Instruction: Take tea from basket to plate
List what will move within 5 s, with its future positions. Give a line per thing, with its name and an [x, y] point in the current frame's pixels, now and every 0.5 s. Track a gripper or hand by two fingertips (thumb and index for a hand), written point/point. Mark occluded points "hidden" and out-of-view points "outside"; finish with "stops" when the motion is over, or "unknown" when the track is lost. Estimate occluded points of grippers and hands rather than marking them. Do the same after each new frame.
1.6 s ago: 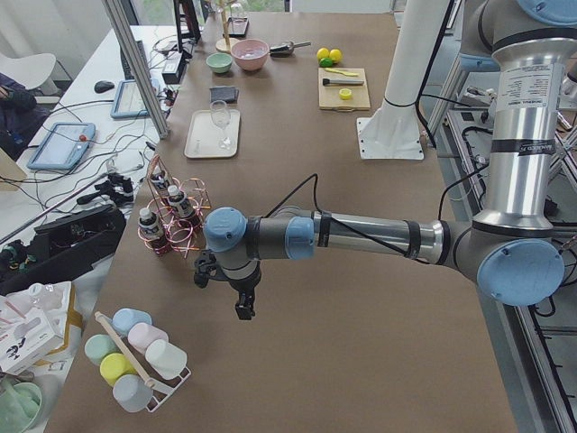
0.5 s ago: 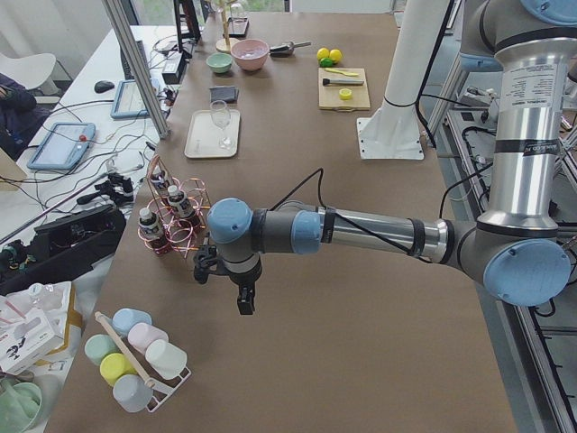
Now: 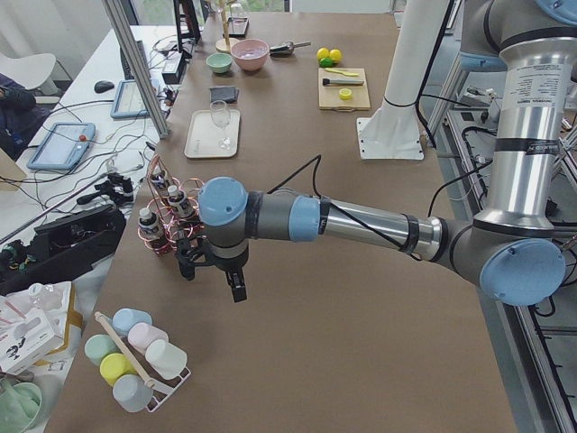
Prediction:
robot's left gripper: [237, 295]/[229, 262] [212, 251]/[193, 225] [205, 217]/[186, 196] [181, 189]/[160, 171] [160, 173]/[139, 157] [160, 175]/[138, 162] [166, 180]/[146, 168] [165, 181]/[154, 175] [164, 179]/[153, 173] [161, 176]/[152, 171] [156, 172]/[151, 168]

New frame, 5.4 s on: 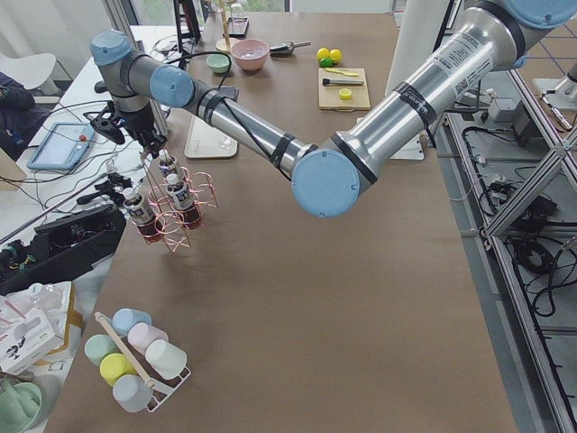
copper wire basket: [176, 204] [213, 184] [243, 167] [259, 155] [275, 145] [289, 136] [291, 131] [286, 128] [281, 125] [283, 122] [286, 119]
tea bottle 1: [172, 174] [206, 155] [233, 139] [249, 128] [263, 119] [276, 112] [277, 107] [272, 103] [266, 99] [268, 97] [271, 95]
tea bottle 2: [142, 216] [183, 199] [216, 184] [235, 171] [252, 161] [267, 152] [272, 145] [270, 139] [268, 132] [271, 131] [274, 130]
tea bottle 3: [184, 201] [222, 179] [251, 161] [268, 149] [282, 138] [295, 130] [298, 125] [294, 121] [290, 117] [292, 115] [294, 113]
seated person's hand: outside outside [30, 104]/[28, 113] [39, 103]/[39, 112] [44, 103]/[44, 112] outside outside outside outside outside outside
robot's left gripper: [156, 158]/[150, 155] [191, 134]/[184, 130] [220, 115]/[213, 111] [242, 104]/[235, 101] [254, 95]/[247, 92] [269, 92]/[263, 89] [276, 86]/[270, 83] [282, 79]/[277, 76] [283, 74]/[278, 72] stops

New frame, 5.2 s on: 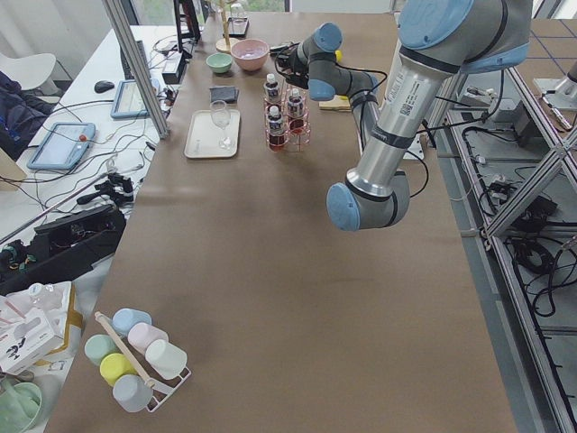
copper wire basket: [288, 118] [294, 119] [300, 120] [303, 121] [302, 121] stops
tea bottle 1: [272, 95] [278, 97] [283, 100] [286, 102] [284, 102] stops
tea bottle 2: [276, 129] [282, 131] [289, 132] [293, 133] [291, 133] stops
tea bottle 3: [296, 112] [301, 113] [306, 113] [310, 114] [309, 114] stops
robot's right gripper: [287, 0]/outside [287, 0]/outside [287, 0]/outside [287, 0]/outside [287, 0]/outside [287, 0]/outside outside outside [264, 16]/[270, 9] [263, 29]/[271, 23] [258, 44]/[267, 39]

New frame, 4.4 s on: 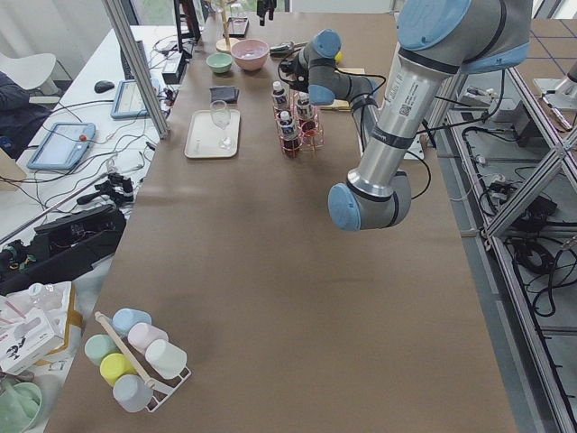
seated person's hand: outside outside [6, 115]/[4, 124] [10, 116]/[9, 126] [15, 117]/[17, 129] [21, 119]/[26, 132] stops
robot's right gripper: [263, 28]/[271, 22] [258, 42]/[267, 37] [252, 62]/[261, 54] [257, 77]/[265, 66] [265, 88]/[273, 76] [270, 92]/[276, 80] [273, 93]/[277, 86] [274, 93]/[278, 86] [276, 93]/[279, 87] [277, 92]/[280, 88] [284, 81]/[287, 77]

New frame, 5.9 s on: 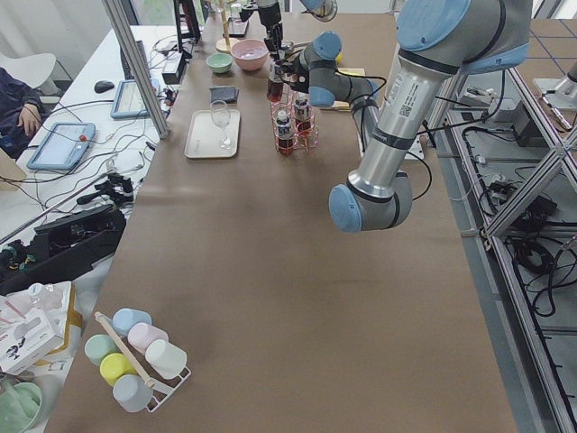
copper wire basket: [295, 120] [295, 119] [294, 117] [294, 115] [293, 117] [291, 120] [268, 140] [258, 152] [252, 162] [244, 172] [217, 180]
tea bottle 1: [275, 80] [263, 83] [249, 89] [235, 95] [227, 98] [218, 101] [215, 102] hidden hidden hidden hidden
tea bottle 2: [284, 133] [283, 131] [282, 130] [281, 128] [275, 128] [269, 128] [244, 143] [232, 156] [225, 169] [215, 181] [188, 192]
tea bottle 3: [303, 115] [303, 113] [302, 112] [302, 110] [300, 113] [299, 115] [279, 138] [269, 153] [262, 165] [252, 176] [226, 180]
robot's left gripper: [293, 77]/[288, 75] [294, 76]/[289, 75] [294, 75]/[289, 73] [290, 73]/[285, 71] [285, 69]/[280, 66] [281, 72]/[276, 68] [268, 89]/[265, 83] [250, 109]/[248, 102] [243, 125]/[241, 118] [228, 129]/[224, 122] [191, 129]/[185, 123]
robot's right gripper: [278, 62]/[281, 57] [267, 64]/[269, 60] [243, 74]/[246, 70] [231, 78]/[234, 74] [222, 84]/[224, 80] [214, 88]/[216, 84] [211, 89]/[214, 85] [211, 90]/[214, 84] [212, 85]/[218, 74] [239, 72]/[242, 62] [258, 45]/[260, 36]

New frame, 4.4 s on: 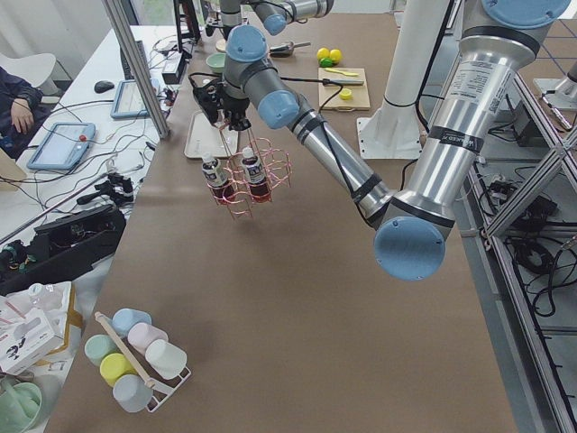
copper wire basket: [247, 171] [220, 180] [195, 188] [187, 195] [180, 202] [177, 209] [180, 215] stops
tea bottle 2: [218, 180] [191, 191] [167, 202] [165, 212] [163, 222] [163, 230] [164, 234] [167, 238] [167, 235] [168, 233] [166, 229]
tea bottle 3: [255, 175] [229, 179] [206, 184] [199, 188] [192, 192] [189, 198] [191, 204] [194, 208] [192, 206] stops
robot's left gripper: [231, 129]/[227, 123] [194, 128]/[189, 122] [172, 139]/[165, 134] [165, 152]/[157, 149] [157, 161]/[148, 160] [155, 170]/[147, 169] [162, 174]/[154, 173] [164, 176]/[156, 175] [168, 181]/[160, 180] [168, 180]/[160, 179] [173, 179]/[151, 175]
robot's right gripper: [235, 74]/[238, 64] [257, 48]/[259, 39] [272, 30]/[273, 23] [280, 24]/[281, 16] [284, 19]/[285, 10] [289, 14]/[288, 6] [292, 10]/[291, 2] [293, 7]/outside stops

